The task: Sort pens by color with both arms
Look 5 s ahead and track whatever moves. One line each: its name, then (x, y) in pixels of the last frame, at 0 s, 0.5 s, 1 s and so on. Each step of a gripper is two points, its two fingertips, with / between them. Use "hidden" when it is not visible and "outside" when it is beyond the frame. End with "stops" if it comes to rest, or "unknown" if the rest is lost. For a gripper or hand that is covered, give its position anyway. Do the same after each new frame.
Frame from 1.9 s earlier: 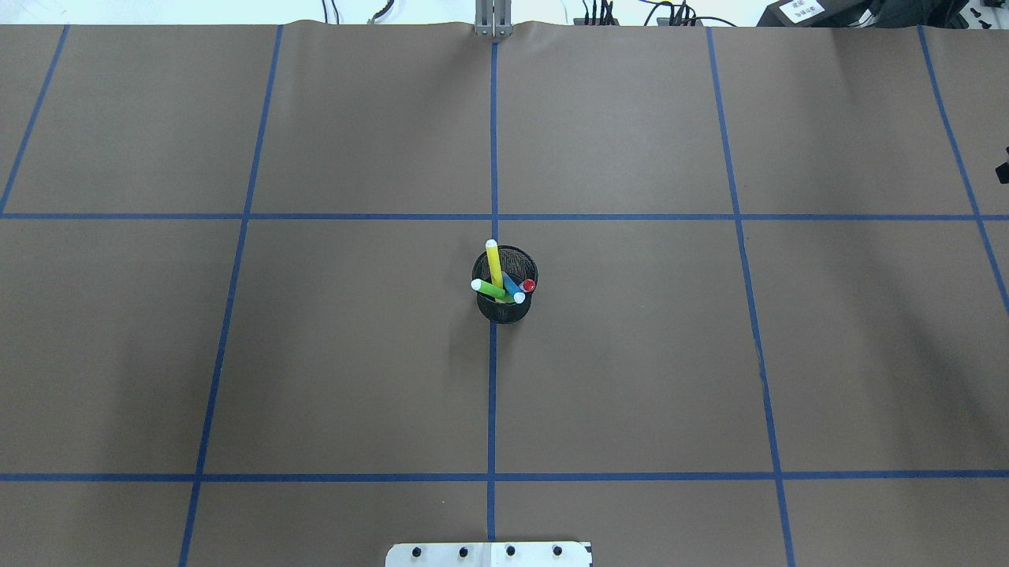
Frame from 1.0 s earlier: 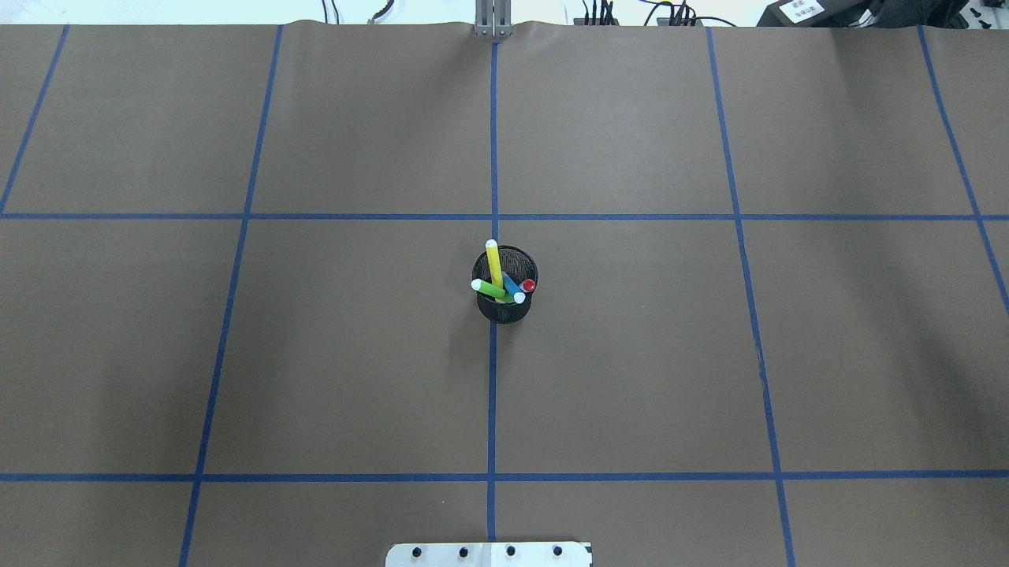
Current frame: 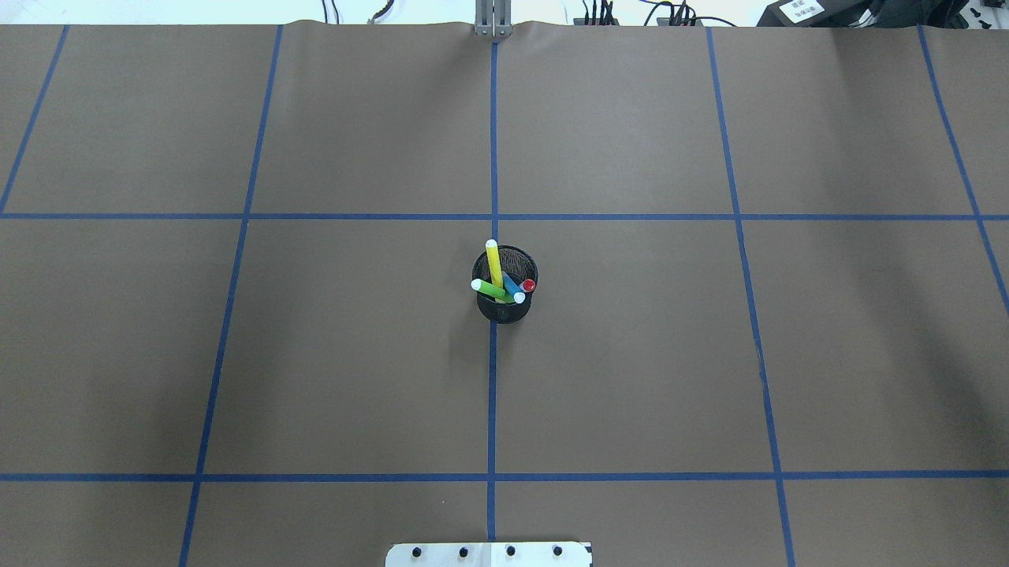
robot's right gripper: outside (1003, 194)/outside (924, 185)/(982, 187) (781, 179)/(837, 202) (619, 210)/(674, 249) (509, 264)/(560, 315) (472, 263)/(519, 318) (483, 267)/(523, 323) (483, 268)/(516, 318) (488, 274)/(516, 315) (496, 280)/(518, 313)

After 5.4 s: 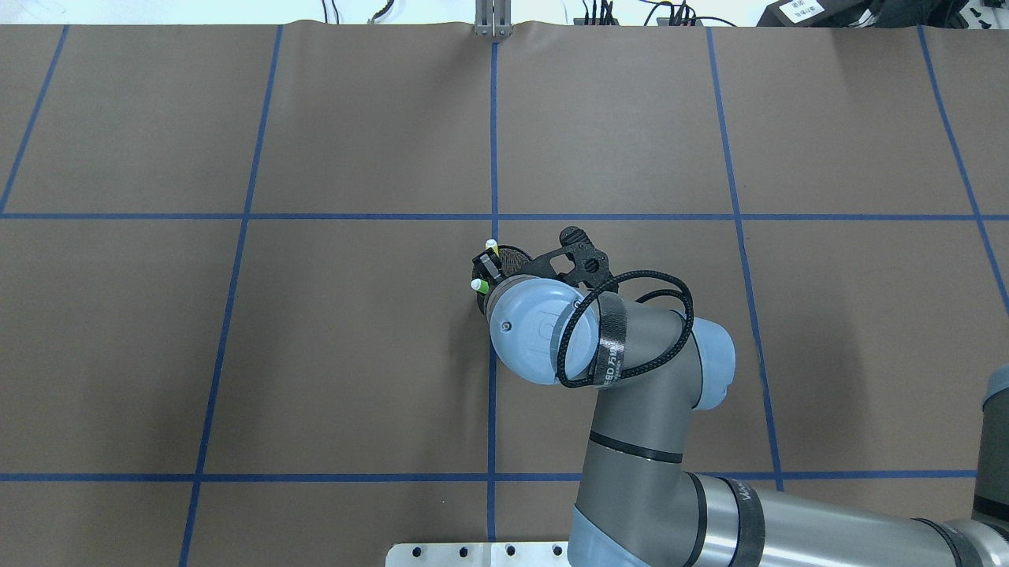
robot's right gripper: (499, 284)/(516, 308) (508, 292)/(516, 302) (509, 287)/(520, 302) (512, 285)/(520, 298) (508, 279)/(516, 290) (517, 265)/(527, 276) (557, 195)/(566, 207) (581, 113)/(588, 122) (599, 91)/(605, 100) (592, 80)/(605, 101) (584, 73)/(615, 119)

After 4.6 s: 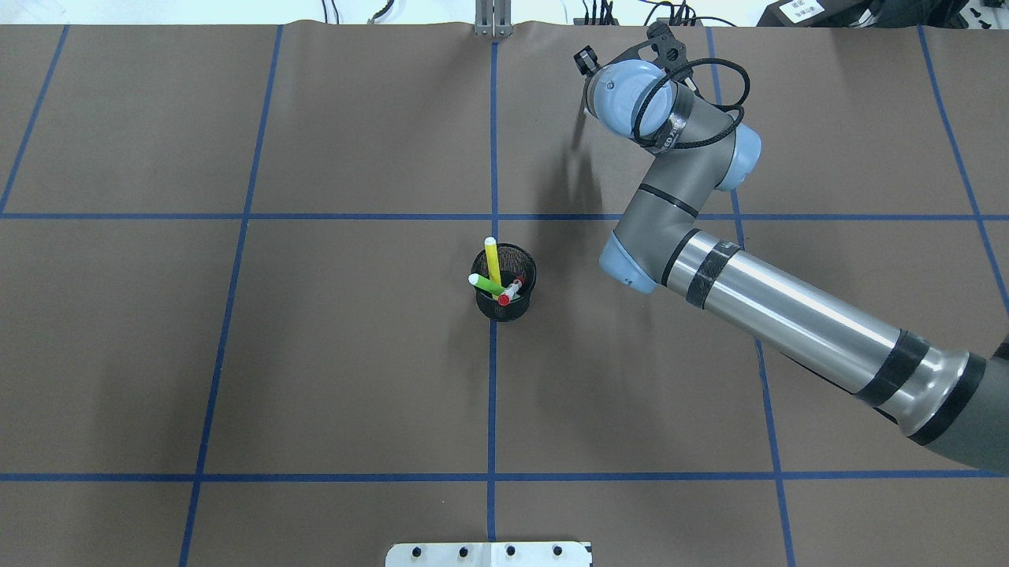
robot's left gripper: outside outside (114, 185)/(179, 165) (343, 252)/(402, 214) (441, 298)/(493, 253) (466, 308)/(513, 261) (480, 319)/(523, 276) (494, 318)/(522, 291) (500, 319)/(523, 297) (504, 315)/(522, 297) (500, 308)/(521, 287)
robot's right gripper: (589, 77)/(604, 102) (589, 78)/(622, 124) (657, 97)/(700, 136) (717, 119)/(765, 150) (779, 142)/(830, 166) (791, 147)/(842, 170) stops

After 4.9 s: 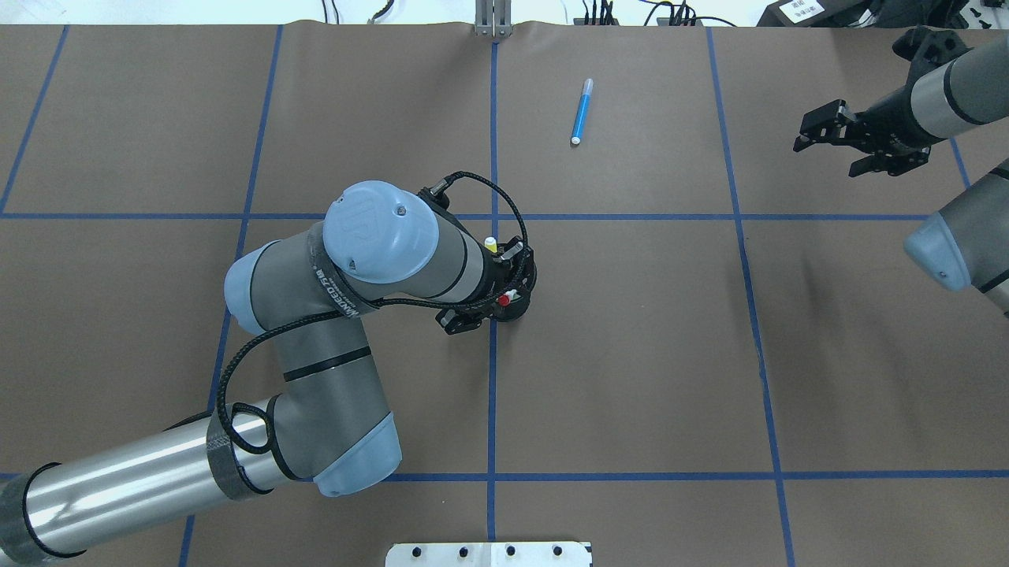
red and white marker: (511, 291) (511, 291) (511, 272) (500, 225) (487, 151) hidden hidden hidden (536, 113) (531, 113) (525, 113)
robot's left gripper: (501, 310)/(522, 289) (499, 306)/(518, 288) (504, 297)/(512, 289) (492, 247)/(501, 237) (466, 162)/(474, 151) (494, 105)/(501, 96) (505, 102)/(511, 94) (509, 114)/(515, 107) (510, 121)/(536, 88) (432, 98)/(465, 49) (295, 73)/(325, 19)
robot's right gripper: (796, 147)/(848, 170) (798, 146)/(849, 169) (798, 145)/(849, 168) (798, 145)/(849, 168) (796, 142)/(848, 165) (794, 141)/(845, 164) (793, 146)/(845, 168) (791, 147)/(843, 169) (743, 146)/(793, 172) (577, 176)/(621, 215) (481, 178)/(526, 226)

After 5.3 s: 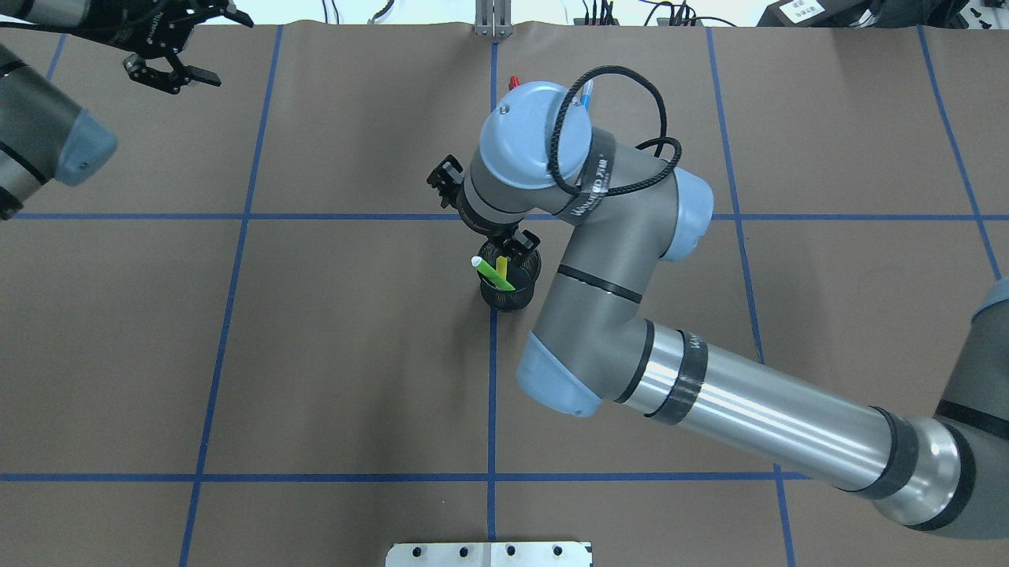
green pen: (494, 274) (494, 274) (494, 274) (494, 274) (494, 274) (494, 274) (492, 274) (491, 274) (487, 231) (482, 174) hidden
robot's left gripper: (226, 79)/(256, 25) (187, 87)/(216, 32) (181, 94)/(210, 40) (179, 98)/(207, 44) (178, 99)/(206, 45) (176, 104)/(204, 51) (176, 106)/(205, 53) (176, 107)/(205, 54) (177, 108)/(206, 56) (177, 109)/(206, 56) (163, 124)/(190, 73)
robot's right gripper: (451, 204)/(499, 249) (430, 242)/(483, 267) (443, 268)/(493, 272) (459, 275)/(499, 271) (465, 274)/(503, 268) (467, 273)/(502, 265) (470, 269)/(492, 264) (477, 266)/(489, 263) (478, 246)/(490, 244) (462, 159)/(476, 157) (465, 69)/(480, 68)

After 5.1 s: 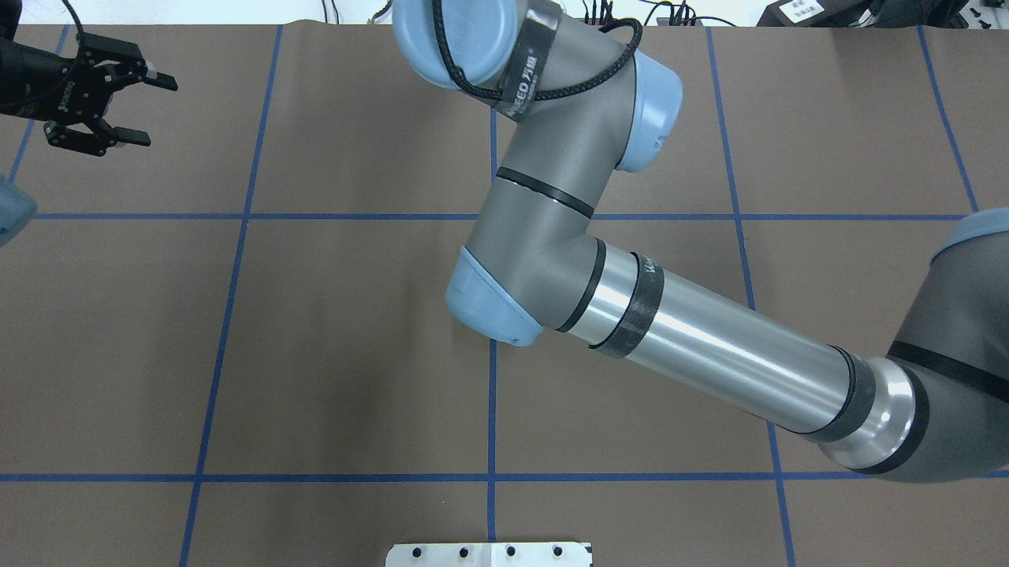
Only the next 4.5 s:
robot's left gripper: (151, 137)/(176, 87) (120, 172)/(142, 123) (111, 183)/(133, 134) (111, 183)/(133, 134) (113, 182)/(136, 132) (159, 159)/(187, 103) (273, 149)/(316, 88) (374, 175)/(426, 118) (444, 195)/(506, 153) (472, 184)/(543, 170)
robot's right gripper: (474, 56)/(488, 56) (484, 41)/(496, 42) (481, 76)/(492, 76) (479, 103)/(490, 103) (463, 95)/(488, 93) (464, 66)/(525, 65) (621, 95)/(679, 103) (728, 139)/(782, 152) (749, 160)/(802, 170) (754, 166)/(807, 176)

